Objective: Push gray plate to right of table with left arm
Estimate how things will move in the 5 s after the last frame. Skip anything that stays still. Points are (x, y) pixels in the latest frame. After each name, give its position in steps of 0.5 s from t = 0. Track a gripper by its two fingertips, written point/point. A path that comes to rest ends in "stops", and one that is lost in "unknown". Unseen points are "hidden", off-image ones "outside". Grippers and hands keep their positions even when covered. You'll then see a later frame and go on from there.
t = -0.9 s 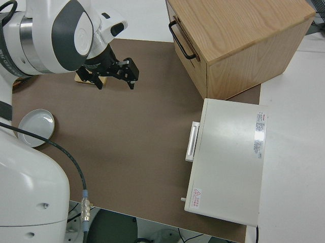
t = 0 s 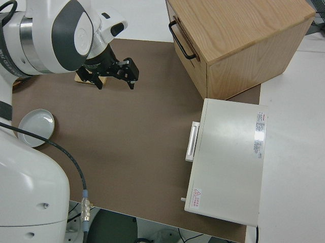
gray plate: (36, 128) (36, 128) (36, 128) (36, 128) (36, 128) (36, 128) (36, 128) (41, 130) (46, 132) (67, 134) (94, 136)
left gripper: outside outside outside outside (16, 124)/(18, 121) (21, 128)/(22, 126) (25, 133)/(27, 130) (29, 133)/(30, 130) (32, 133)/(34, 131) (52, 135)/(53, 132) (77, 138)/(78, 135)

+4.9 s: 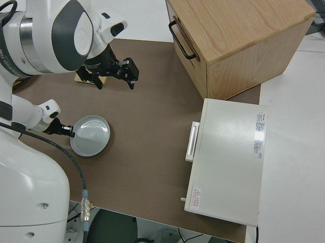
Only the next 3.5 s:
gray plate: (90, 136) (105, 139) (118, 141) stops
left gripper: (74, 137)/(75, 134) (88, 140)/(89, 138) (96, 142)/(98, 139) (73, 130)/(81, 128) (50, 118)/(64, 116) (31, 108)/(50, 107) outside outside

